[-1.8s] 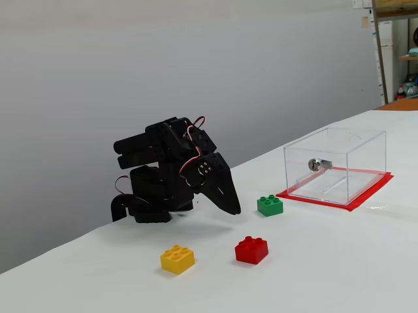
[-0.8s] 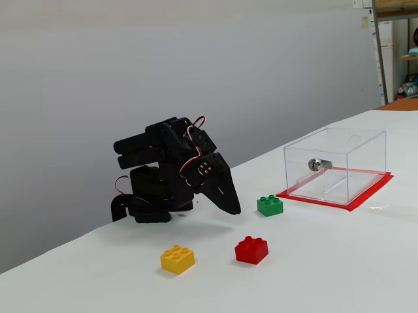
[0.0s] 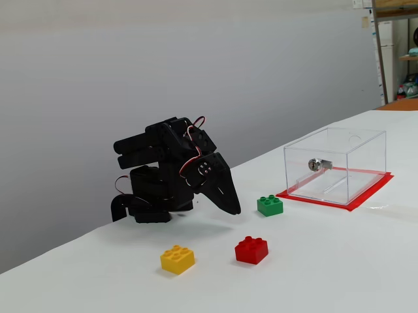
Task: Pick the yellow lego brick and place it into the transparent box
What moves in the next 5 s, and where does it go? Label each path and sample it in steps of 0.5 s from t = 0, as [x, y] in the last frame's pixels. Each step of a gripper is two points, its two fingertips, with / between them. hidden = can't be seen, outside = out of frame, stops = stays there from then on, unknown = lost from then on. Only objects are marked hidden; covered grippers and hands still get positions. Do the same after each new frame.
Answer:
gripper: [235, 217]/[235, 217] [235, 217]/[235, 217] [235, 217]/[235, 217] [236, 213]/[236, 213] [233, 181]/[233, 181] [208, 160]/[207, 160] [188, 169]/[188, 169] [177, 186]/[176, 186] [160, 204]/[159, 204] [161, 221]/[141, 221] [173, 231]/[142, 232]

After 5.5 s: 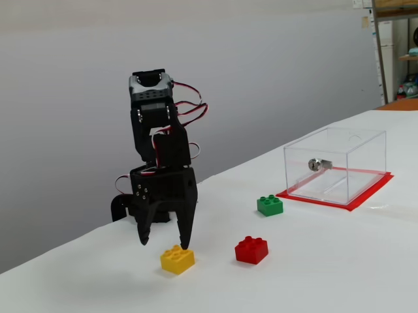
yellow lego brick: [177, 260] [177, 259] [177, 259] [176, 259] [173, 224] [178, 188] [216, 142] [259, 116] [292, 108] [317, 117] [324, 115]
gripper: [180, 251]/[150, 250] [182, 261]/[152, 260] [182, 267]/[153, 264] [182, 267]/[168, 266] [180, 242]/[165, 243] [188, 191]/[172, 195] [223, 133]/[207, 140] [271, 118]/[259, 126] [302, 108]/[296, 114] [324, 115]/[323, 121] [332, 116]/[333, 122]

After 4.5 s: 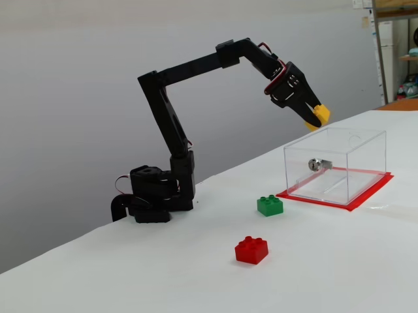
yellow lego brick: [317, 117] [324, 115] [331, 112] [336, 119] [335, 140] [335, 161] [334, 169] stops
gripper: [324, 115]/[323, 121] [332, 116]/[333, 122] [340, 108]/[342, 114] [340, 108]/[342, 116] [340, 108]/[343, 117] [340, 108]/[342, 115] [336, 105]/[336, 105] [295, 113]/[295, 113] [260, 165]/[260, 165] [241, 201]/[241, 201] [243, 215]/[243, 215]

